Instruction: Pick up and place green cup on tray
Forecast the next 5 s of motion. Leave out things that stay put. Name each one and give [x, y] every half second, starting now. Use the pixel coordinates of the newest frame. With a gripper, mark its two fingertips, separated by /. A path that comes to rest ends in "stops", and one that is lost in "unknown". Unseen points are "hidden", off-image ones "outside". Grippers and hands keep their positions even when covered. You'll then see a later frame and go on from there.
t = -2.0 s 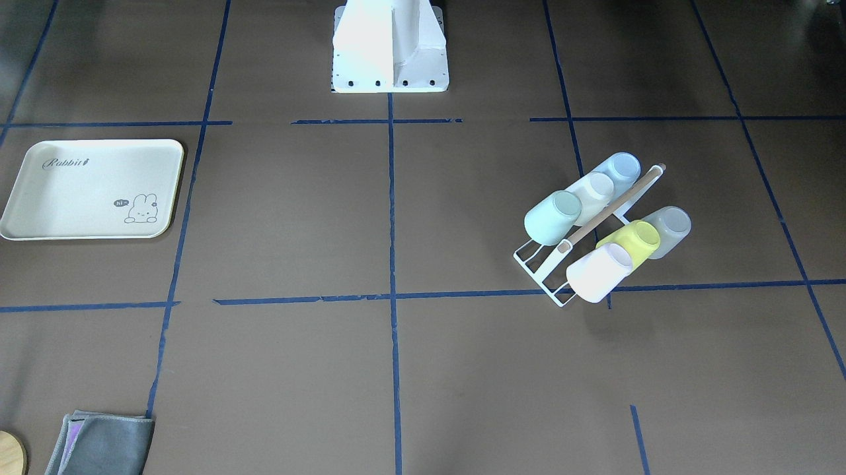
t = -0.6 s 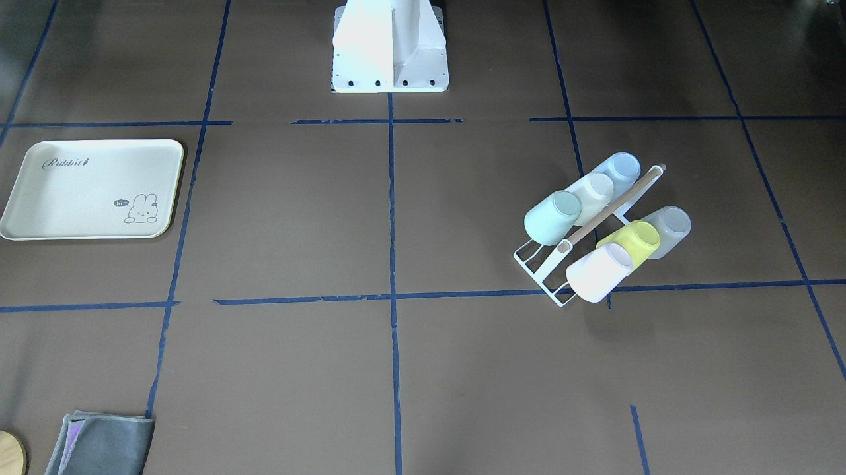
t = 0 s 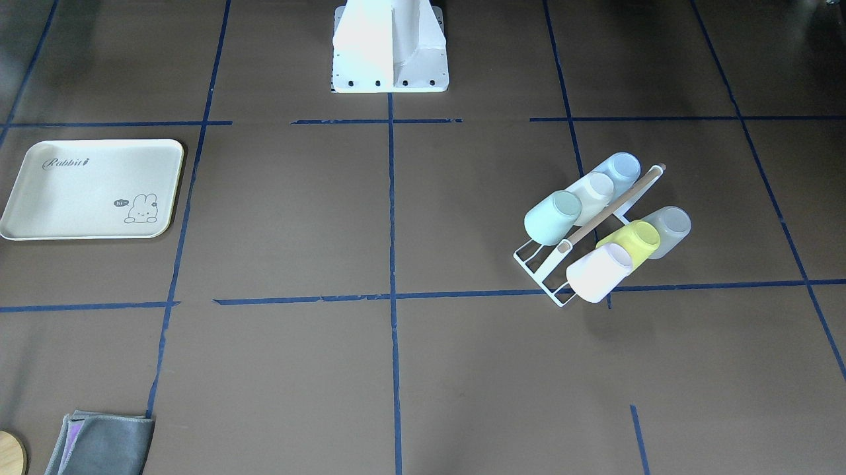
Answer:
white rabbit tray: [93, 189] [93, 189] [93, 189] [93, 189] [93, 189] [93, 189] [101, 187] [111, 186] [143, 185] [230, 183] [325, 191]
robot's right gripper: outside outside [10, 174]/outside [23, 179]/outside [33, 187]/outside [36, 194]/[2, 196] [32, 194]/[10, 197] [27, 195]/[25, 196] [69, 187]/[67, 187] [153, 189]/[151, 190] [254, 191]/[252, 192]

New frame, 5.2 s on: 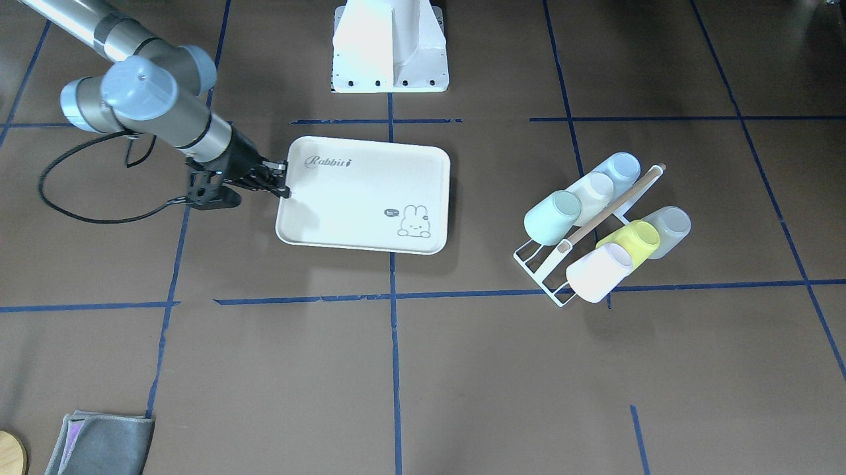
white rabbit tray: [364, 194] [385, 186] stops
robot's left gripper: outside outside outside outside outside outside/[835, 130] [787, 152]/[728, 122] [679, 160]/[633, 123] [639, 170]/[594, 139] [577, 170]/[551, 145] [560, 188]/[571, 167]
robot's right gripper: [286, 194]/[284, 194] [321, 185]/[319, 186] [319, 186]/[317, 187] [316, 188]/[314, 188] [324, 186]/[307, 188] [307, 185]/[267, 190] [271, 188]/[230, 190] [252, 188]/[212, 190] [238, 190]/[198, 190] [216, 193]/[177, 192] [180, 203]/[141, 199]

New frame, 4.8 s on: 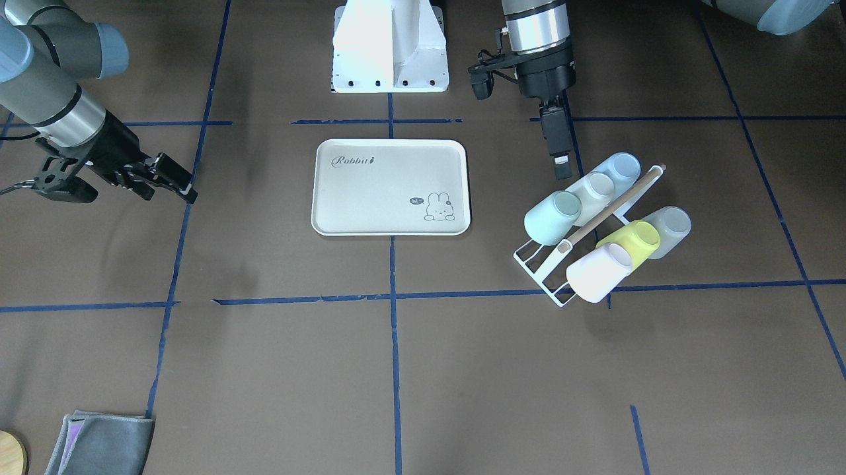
robot's left gripper: [566, 178]/[561, 157] [549, 197]/[573, 176] [531, 209]/[563, 188] [523, 214]/[557, 194] [520, 220]/[554, 200] [519, 228]/[553, 207] [526, 230]/[559, 209] [531, 232]/[563, 211] [537, 235]/[569, 213] stops
robot's right gripper: [194, 200]/[155, 197] [163, 205]/[125, 199] [150, 206]/[112, 198] stops

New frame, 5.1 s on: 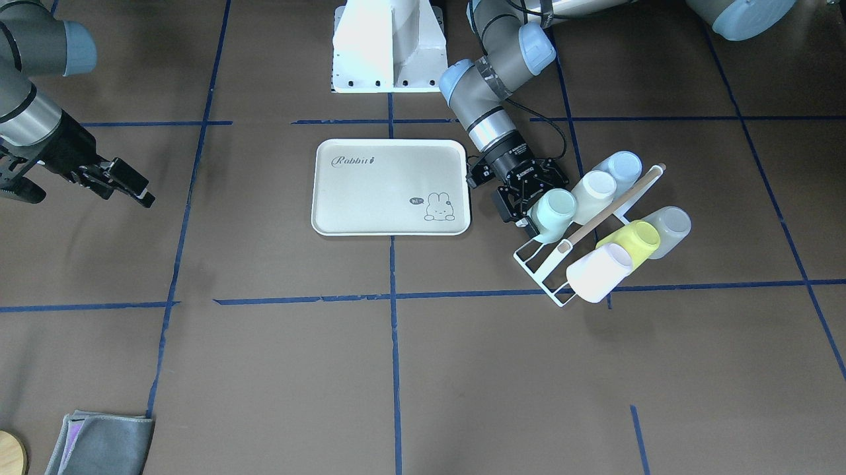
mint green cup: [551, 215] [552, 216] [553, 216] [558, 199] [563, 183] [560, 166] [527, 148] [484, 145] [433, 154] [408, 161] [402, 165]
robot's left gripper: [539, 236]/[570, 215] [537, 237]/[569, 215] [541, 238]/[570, 217] [543, 237]/[568, 219] [547, 221]/[569, 207] [559, 185]/[579, 176] [535, 159]/[535, 154] [483, 158]/[459, 152] [432, 172]/[402, 158] [409, 183]/[380, 165] [397, 183]/[370, 165]
robot's right gripper: [151, 204]/[113, 196] [151, 204]/[113, 196] [152, 204]/[114, 196] [152, 204]/[114, 196] [153, 203]/[115, 196] [154, 203]/[116, 196] [146, 205]/[108, 197] [103, 210]/[67, 201] [34, 203]/outside outside outside

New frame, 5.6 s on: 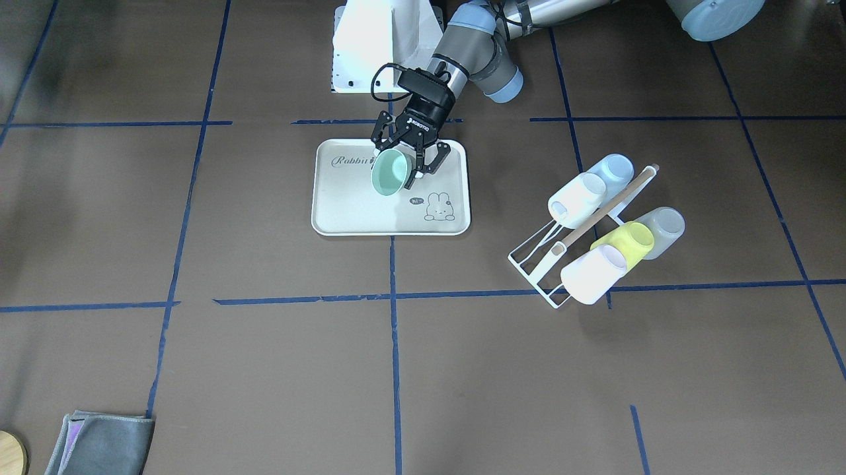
robot's left gripper: [404, 189]/[375, 173] [400, 188]/[371, 173] [396, 187]/[367, 172] [396, 185]/[365, 169] [397, 186]/[365, 168] [398, 186]/[365, 168] [396, 185]/[364, 168] [394, 185]/[361, 167] [398, 188]/[364, 170] [402, 189]/[364, 169] [393, 174]/[353, 151]

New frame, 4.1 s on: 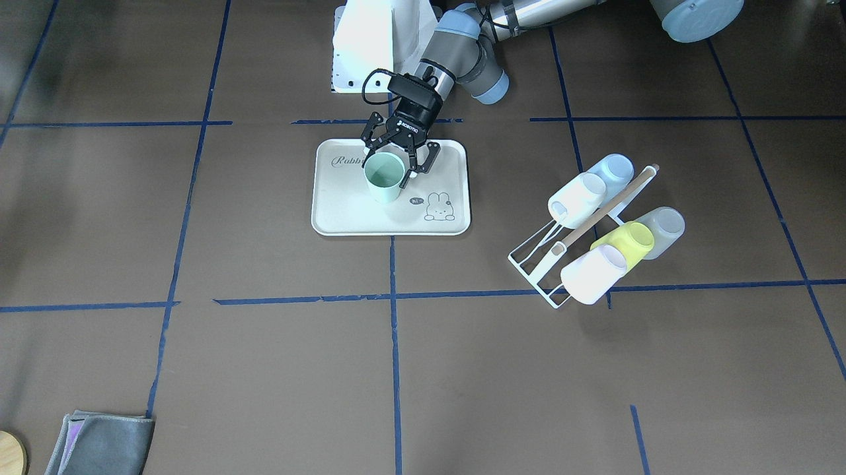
robot's left gripper: [399, 188]/[365, 170] [402, 188]/[364, 168] [391, 169]/[350, 145] [389, 156]/[344, 131] [427, 158]/[374, 140] [527, 189]/[467, 180] [690, 216]/[618, 203] [815, 189]/[752, 180] outside outside outside

